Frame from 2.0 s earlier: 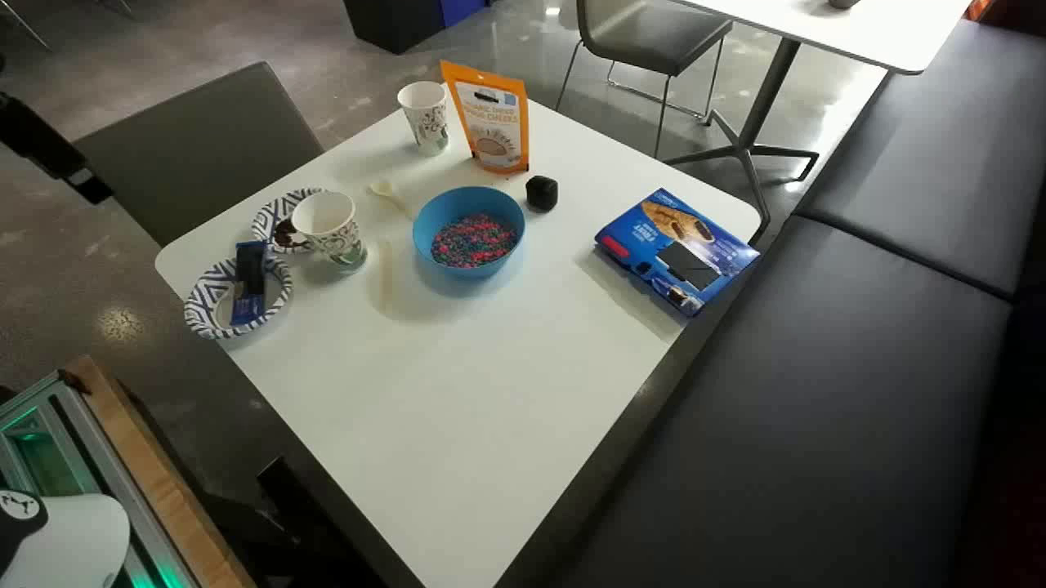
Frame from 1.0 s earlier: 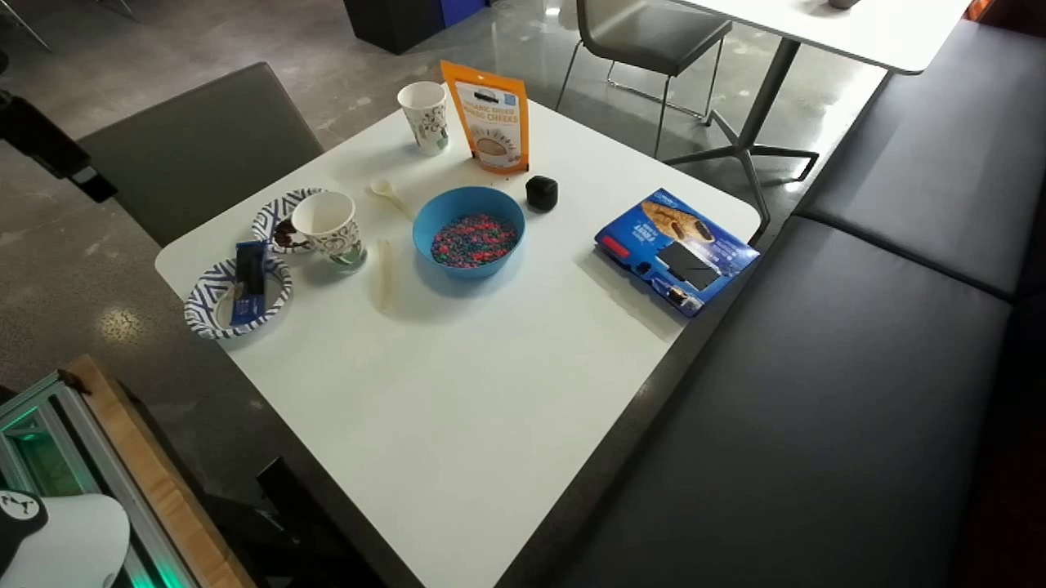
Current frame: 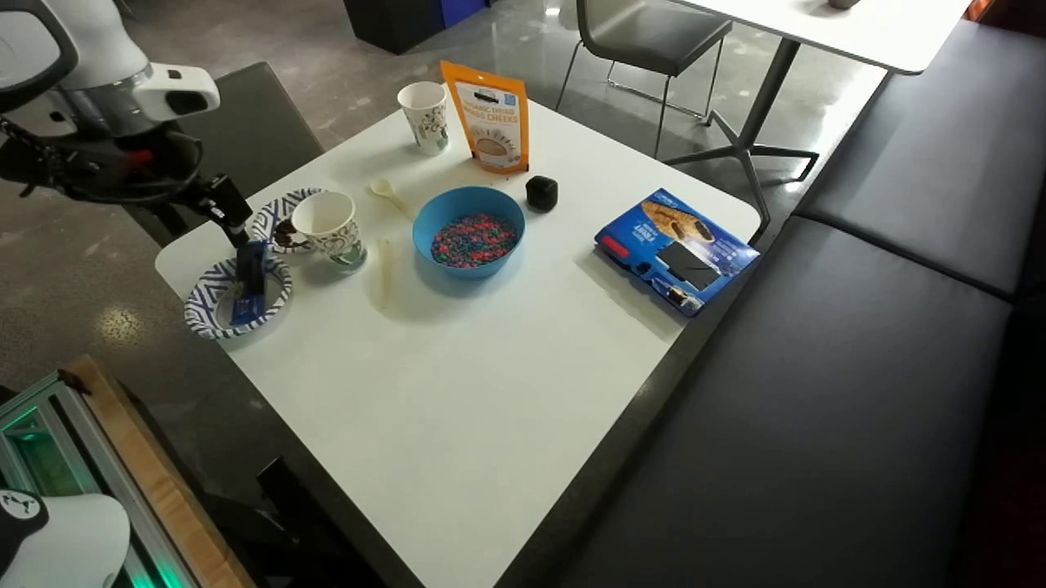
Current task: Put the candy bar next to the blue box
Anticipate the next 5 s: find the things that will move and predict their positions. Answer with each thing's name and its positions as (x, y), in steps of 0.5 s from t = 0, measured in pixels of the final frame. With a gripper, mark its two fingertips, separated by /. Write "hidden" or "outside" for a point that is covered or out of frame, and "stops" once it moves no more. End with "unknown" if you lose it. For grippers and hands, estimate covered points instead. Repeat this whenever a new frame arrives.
blue wrapped candy bar: (248, 283) (248, 283) (248, 283) (248, 283) (249, 283) (250, 282) (250, 281) (241, 282) (222, 284) (208, 252) (214, 241)
gripper: (242, 242)/(184, 233) (246, 243)/(188, 234) (257, 259)/(199, 253) (271, 273)/(223, 267) (273, 282)/(233, 277) (275, 288)/(242, 284) (270, 287)/(254, 285) (265, 288)/(252, 287) (235, 295)/(230, 294) (230, 255)/(226, 253) (221, 254)/(217, 252)

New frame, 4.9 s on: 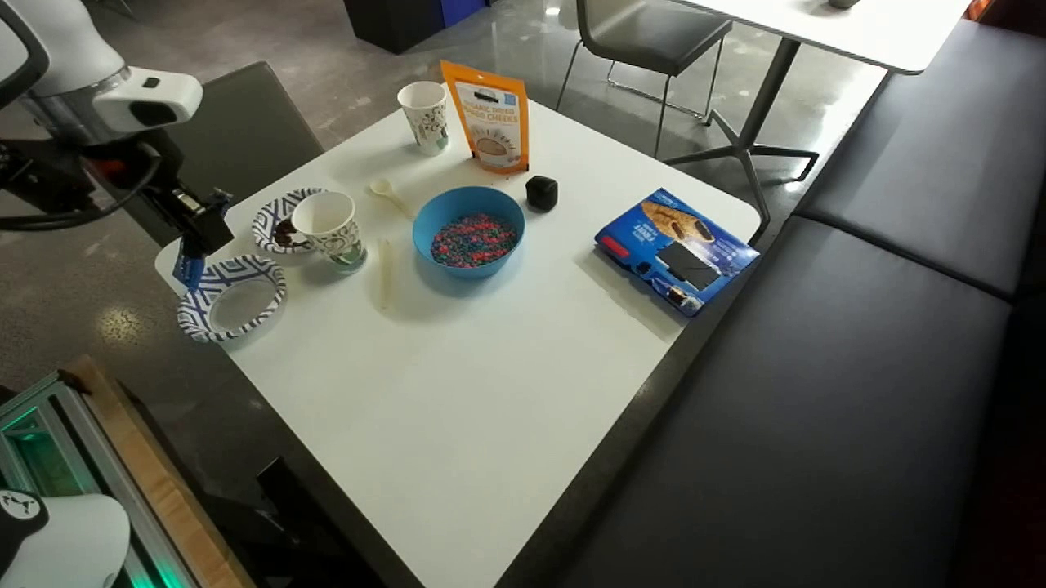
blue wrapped candy bar: (201, 240) (250, 242) (307, 250) (363, 263) (402, 241) (488, 233) (557, 267) (608, 282) (618, 286) (599, 280) (588, 277)
gripper: (221, 254)/(217, 252) (250, 245)/(247, 242) (324, 268)/(322, 263) (370, 279)/(369, 274) (402, 259)/(401, 254) (498, 243)/(497, 238) (548, 296)/(547, 292) (619, 287)/(618, 282) (632, 300)/(631, 295) (614, 291)/(613, 285) (600, 279)/(600, 274)

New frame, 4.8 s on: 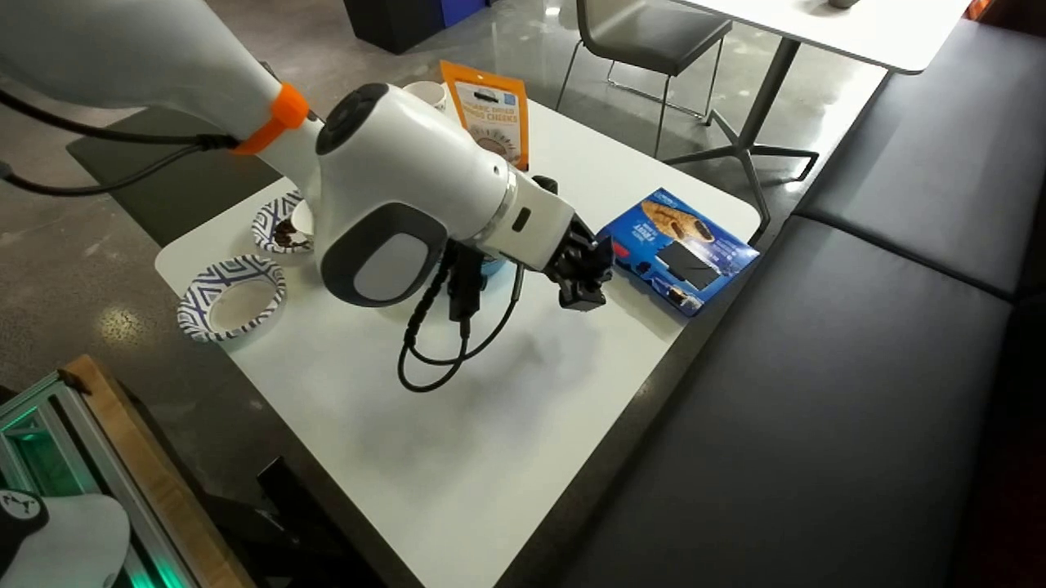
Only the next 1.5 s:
blue wrapped candy bar: (583, 273) (594, 284) (606, 296) (613, 304)
gripper: (606, 282)/(605, 277) (590, 281)/(587, 259) (563, 283)/(559, 231) (523, 314)/(526, 258)

